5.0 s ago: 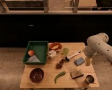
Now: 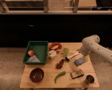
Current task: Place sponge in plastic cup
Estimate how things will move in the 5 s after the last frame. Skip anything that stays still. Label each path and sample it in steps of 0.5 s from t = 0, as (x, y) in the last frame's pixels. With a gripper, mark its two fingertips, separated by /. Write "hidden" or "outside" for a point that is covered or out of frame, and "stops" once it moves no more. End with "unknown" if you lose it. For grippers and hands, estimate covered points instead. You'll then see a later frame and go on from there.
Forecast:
robot's right gripper: (84, 61)/(77, 51) (84, 61)/(77, 52) (85, 62)/(77, 52) (84, 62)/(76, 53) (84, 62)/(76, 54) (84, 63)/(76, 55) (84, 63)/(75, 56) (84, 63)/(74, 56) (85, 64)/(75, 58) (85, 65)/(76, 58) (83, 64)/(77, 59)

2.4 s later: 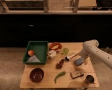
blue sponge: (80, 61) (80, 61) (80, 61) (80, 62) (80, 62) (79, 62) (80, 63) (79, 62) (78, 61) (77, 60) (76, 59)
robot's right gripper: (84, 64)/(76, 55) (84, 63)/(75, 55) (84, 63)/(74, 56) (85, 64)/(75, 58) (85, 65)/(75, 58) (83, 64)/(76, 59) (81, 62)/(79, 61) (81, 61)/(80, 60) (81, 59)/(80, 58) (79, 58)/(78, 57) (79, 57)/(78, 57)

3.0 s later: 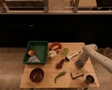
blue sponge: (80, 63) (79, 62) (78, 61) (77, 60) (76, 59) (75, 58) (74, 57) (73, 56) (72, 55) (71, 54) (71, 53)
robot's right gripper: (81, 62)/(79, 61) (81, 61)/(80, 60) (81, 59)/(80, 58) (79, 58)/(78, 57) (79, 57)/(78, 57) (76, 57)/(76, 56) (75, 55)/(74, 55) (74, 54)/(73, 53) (73, 53)/(72, 53) (72, 53)/(71, 52) (72, 52)/(71, 51)

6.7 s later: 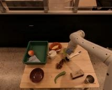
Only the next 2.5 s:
blue sponge: (69, 51) (68, 51) (66, 51) (66, 50) stops
robot's right gripper: (70, 50)/(69, 50) (68, 50)/(68, 49) (67, 49)/(66, 49) (66, 49)/(65, 49) (66, 50)/(65, 49) (68, 51)/(62, 48)

